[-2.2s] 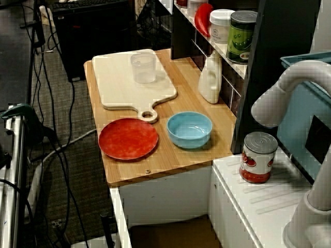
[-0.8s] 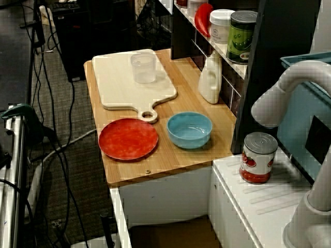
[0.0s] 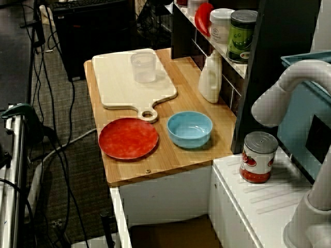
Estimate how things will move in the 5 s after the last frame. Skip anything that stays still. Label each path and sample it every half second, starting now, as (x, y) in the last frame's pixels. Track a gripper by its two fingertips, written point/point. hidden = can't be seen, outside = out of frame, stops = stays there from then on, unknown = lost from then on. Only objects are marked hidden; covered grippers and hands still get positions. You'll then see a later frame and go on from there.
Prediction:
black robot gripper: (143, 11)/(167, 9) (142, 3)/(167, 1) (144, 3)/(169, 1) (144, 2)/(168, 1) outside outside (174, 8)/(199, 6) (173, 9)/(199, 6) (173, 9)/(200, 6) (174, 7)/(200, 3) (174, 4)/(201, 0)

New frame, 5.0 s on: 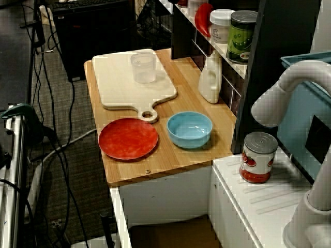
red chili pepper: (203, 19) (203, 19) (203, 19) (203, 19) (203, 19) (203, 20) (201, 22) (180, 17) (148, 8) (134, 21) (130, 46)
black robot gripper: (174, 4)/(201, 0) (181, 11)/(207, 7) (186, 17)/(212, 12) (187, 18)/(213, 13) (188, 22)/(214, 18) (189, 28)/(214, 23) (189, 33)/(210, 28) (168, 28)/(187, 25) (140, 18)/(156, 18) (130, 29)/(141, 33) (125, 53)/(134, 60)

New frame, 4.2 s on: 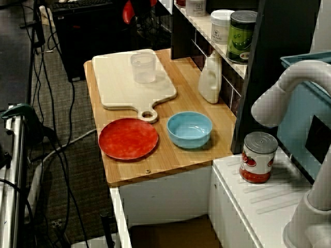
red chili pepper: (136, 6) (132, 31) (129, 56) (128, 78) (133, 88) (136, 98) (130, 102) (127, 105) (126, 105) (125, 105) (127, 112)
black robot gripper: (132, 14)/(144, 17) (128, 38)/(138, 44) (123, 63)/(132, 71) (120, 84)/(128, 94) (125, 94)/(132, 104) (128, 102)/(135, 113) (122, 107)/(128, 118) (119, 109)/(125, 120) stops

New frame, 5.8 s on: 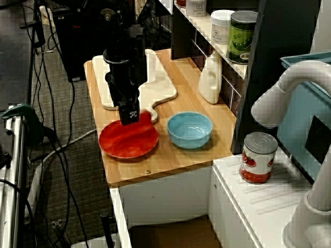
black robot gripper: (119, 105)/(130, 123) (112, 100)/(122, 118) (105, 95)/(114, 112) (96, 87)/(105, 103) (94, 76)/(103, 91) (102, 74)/(112, 89) (125, 81)/(134, 95) (149, 87)/(159, 100) (161, 95)/(172, 108) (167, 101)/(177, 113) (167, 109)/(178, 121)

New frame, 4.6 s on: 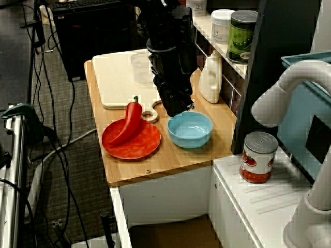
black robot gripper: (167, 102)/(178, 114) (167, 110)/(178, 123) (137, 95)/(148, 108) (36, 113)/(49, 131) outside outside outside (71, 115)/(85, 132) (121, 99)/(136, 115) (144, 93)/(158, 108) (154, 90)/(166, 105)

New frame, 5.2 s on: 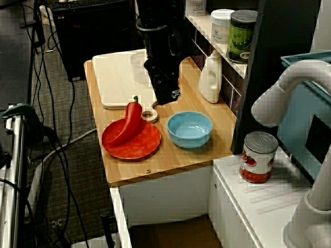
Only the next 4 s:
black robot gripper: (157, 89)/(168, 103) (163, 97)/(173, 110) (162, 106)/(176, 118) (153, 95)/(171, 114) (152, 93)/(170, 114) (148, 105)/(162, 123) (154, 109)/(164, 122) (164, 113)/(174, 126) (173, 118)/(184, 131)

